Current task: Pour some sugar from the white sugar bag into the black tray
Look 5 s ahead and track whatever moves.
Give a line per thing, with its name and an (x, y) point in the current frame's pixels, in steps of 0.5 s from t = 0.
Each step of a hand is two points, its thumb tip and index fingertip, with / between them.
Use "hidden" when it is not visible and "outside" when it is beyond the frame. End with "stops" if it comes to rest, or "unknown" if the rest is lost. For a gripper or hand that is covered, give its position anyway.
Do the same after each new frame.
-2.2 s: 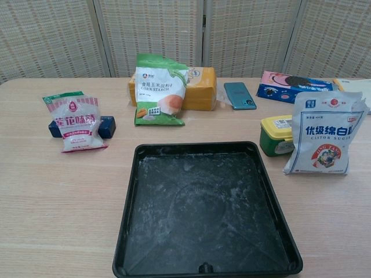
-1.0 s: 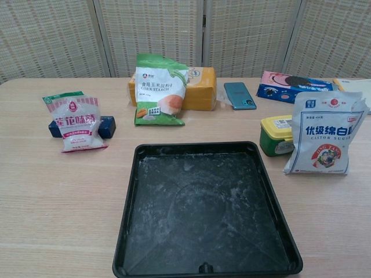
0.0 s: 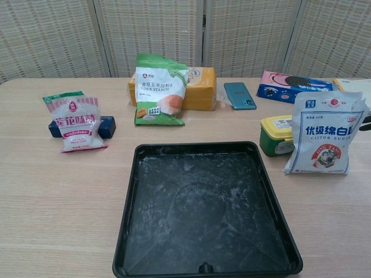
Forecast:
white sugar bag: (325, 134) (326, 134) (331, 183) (329, 213) (328, 213) (328, 213) (328, 213) (321, 206) (311, 195) (308, 191) (308, 191)
five-fingered robot hand: (370, 161)/(359, 129) (363, 156)/(350, 136) (370, 196)/(341, 158) (370, 232)/(352, 175) (370, 222)/(360, 158) (370, 215)/(345, 149) (370, 230)/(323, 162) (358, 230)/(303, 163) (340, 216)/(288, 151) (352, 206)/(307, 144) (370, 205)/(328, 145)

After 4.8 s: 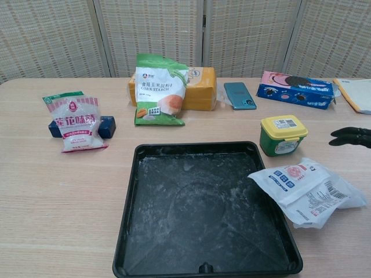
white sugar bag: (308, 191) (308, 191) (308, 191) (308, 191) (305, 190) (300, 185) (302, 185) (311, 179) (314, 158) (288, 138) (269, 129)
five-fingered robot hand: (370, 203)/(329, 143) (370, 207)/(326, 148) (360, 210)/(305, 153) (342, 213)/(293, 159) (331, 211)/(287, 160) (323, 205)/(290, 158) (324, 201)/(292, 159) (330, 194)/(302, 153) (330, 174)/(304, 132) (310, 149)/(281, 107) (294, 136)/(263, 97)

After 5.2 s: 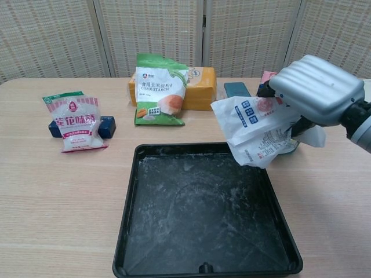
white sugar bag: (264, 129) (263, 131) (261, 134) (268, 135) (286, 136) (319, 143) (356, 159) (368, 171) (366, 180) (362, 177) (361, 178)
five-fingered robot hand: (289, 134)/(257, 96) (290, 134)/(256, 97) (291, 134)/(254, 100) (295, 141)/(264, 102) (303, 154)/(284, 107) (332, 166)/(320, 116) (364, 177)/(351, 126) outside outside (370, 196)/(359, 148) outside

